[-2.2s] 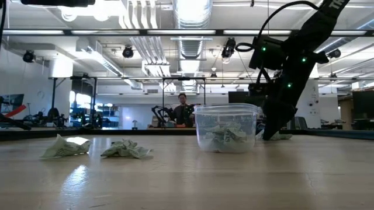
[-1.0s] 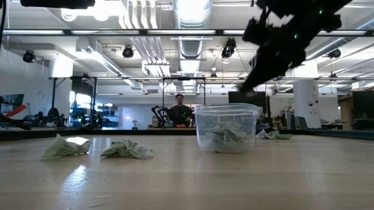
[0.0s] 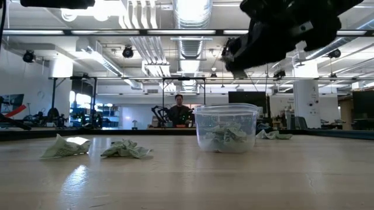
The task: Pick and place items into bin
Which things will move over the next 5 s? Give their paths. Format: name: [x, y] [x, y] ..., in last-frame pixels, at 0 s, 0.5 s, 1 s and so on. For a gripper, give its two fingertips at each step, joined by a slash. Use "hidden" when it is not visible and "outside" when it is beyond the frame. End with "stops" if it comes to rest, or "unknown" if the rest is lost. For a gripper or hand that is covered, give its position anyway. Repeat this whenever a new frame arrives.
crumpled green paper: [235, 66] [224, 94] [223, 95] [214, 114] stops
robot's left gripper: [92, 3]/[87, 5] [91, 5]/[87, 7] [91, 6]/[87, 8] [91, 6]/[87, 9] [86, 24]/[78, 25] [82, 51]/[71, 52] [80, 87]/[65, 86] [79, 125]/[65, 126] [71, 136]/[55, 137] [71, 149]/[56, 153] [70, 151]/[56, 154]
robot's right gripper: [228, 70]/[228, 70] [218, 99]/[218, 99] [220, 99]/[219, 99] [232, 91]/[224, 93] [258, 83]/[254, 83] [269, 89]/[267, 89] [271, 92]/[269, 91] stops

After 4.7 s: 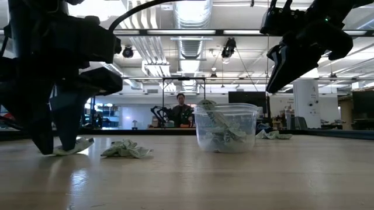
crumpled green paper: [71, 147] [64, 145] [64, 145] [64, 145] [67, 145] [76, 145] [73, 144] [70, 143] [67, 130] [66, 113] [54, 99]
robot's left gripper: [71, 152]/[57, 156] [69, 149]/[62, 151] [87, 127]/[78, 129] [94, 131]/[75, 135] [93, 137]/[76, 141] [92, 145]/[73, 149] [87, 147]/[78, 149] [81, 149]/[78, 150] [75, 139]/[75, 139] [74, 118]/[73, 118] [31, 97]/[31, 96]

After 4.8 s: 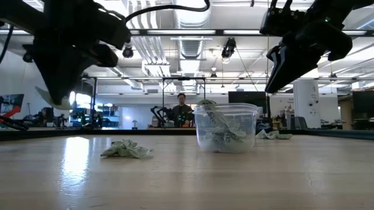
robot's left gripper: [61, 106]/[61, 106] outside outside outside outside outside [48, 62]/[31, 66] outside/[110, 8] [109, 0]/[110, 10] stops
robot's right gripper: [270, 92]/[268, 92] [269, 92]/[268, 92] [268, 91]/[267, 91] [268, 92]/[267, 92] [269, 92]/[267, 92] [269, 92]/[267, 92] [264, 97]/[263, 96] [248, 102]/[248, 101] [238, 114]/[238, 111] [235, 137]/[235, 132] [238, 138]/[238, 135]

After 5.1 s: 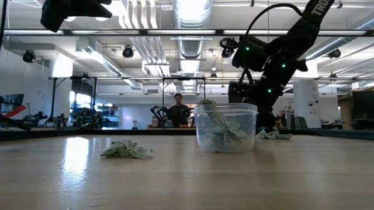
crumpled green paper: hidden hidden [235, 101] [235, 78] [231, 83] [227, 109] [226, 121] stops
robot's left gripper: [108, 3]/[110, 13] [108, 4]/[109, 14] [108, 4]/[109, 14] [108, 4]/[110, 14] [108, 4]/[110, 14] [108, 4]/[110, 14] [108, 27]/[107, 36] [134, 49]/[122, 55] [122, 105]/[104, 110] [129, 135]/[112, 141] [134, 142]/[117, 149]
robot's right gripper: [238, 138]/[238, 136] [240, 129]/[240, 129] [233, 99]/[233, 99] [231, 80]/[231, 80] [233, 89]/[233, 89] [230, 93]/[227, 94] [232, 75]/[224, 78] [245, 81]/[240, 83] [247, 85]/[243, 86] [248, 87]/[244, 88] [250, 89]/[246, 90]

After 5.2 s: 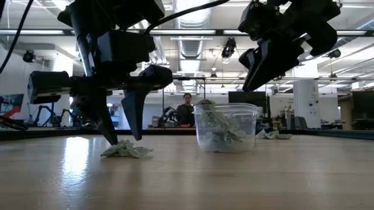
crumpled green paper: [123, 145] [122, 146] [126, 145] [107, 94] hidden hidden hidden hidden hidden hidden hidden
robot's left gripper: [139, 141]/[121, 147] [129, 147]/[120, 149] [126, 144]/[126, 145] [106, 98]/[106, 98] [30, 54]/[30, 54] outside outside outside [14, 48]/outside [107, 13]/[105, 19] [110, 16]/[109, 22]
robot's right gripper: [250, 90]/[246, 91] [250, 91]/[247, 92] [250, 91]/[247, 92] [252, 92]/[248, 93] [253, 94]/[250, 95] [253, 94]/[250, 95] [253, 94]/[250, 95] [255, 97]/[252, 97] [251, 98]/[249, 98] [253, 101]/[252, 99] [257, 116]/[258, 116]

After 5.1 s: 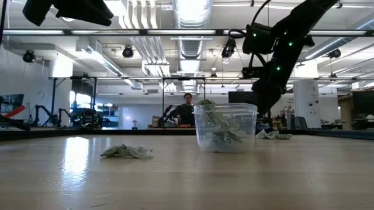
crumpled green paper: [267, 135] [267, 135] [267, 135] [267, 135] [267, 135] [263, 133] [256, 123] [244, 108] [234, 95] [234, 92] [233, 90]
robot's left gripper: [110, 16]/[109, 22] [111, 16]/[109, 22] [111, 16]/[110, 21] [111, 15]/[110, 21] [111, 15]/[110, 21] [111, 15]/[110, 21] [109, 22]/[108, 28] stops
robot's right gripper: [258, 118]/[259, 117] [259, 122]/[261, 120] [261, 132]/[265, 129] [263, 136]/[266, 134] [265, 135]/[265, 135] [261, 133]/[261, 133] [251, 125]/[251, 125] [237, 108]/[237, 108] [230, 89]/[230, 89] [232, 75]/[232, 75] [225, 89]/[225, 89]

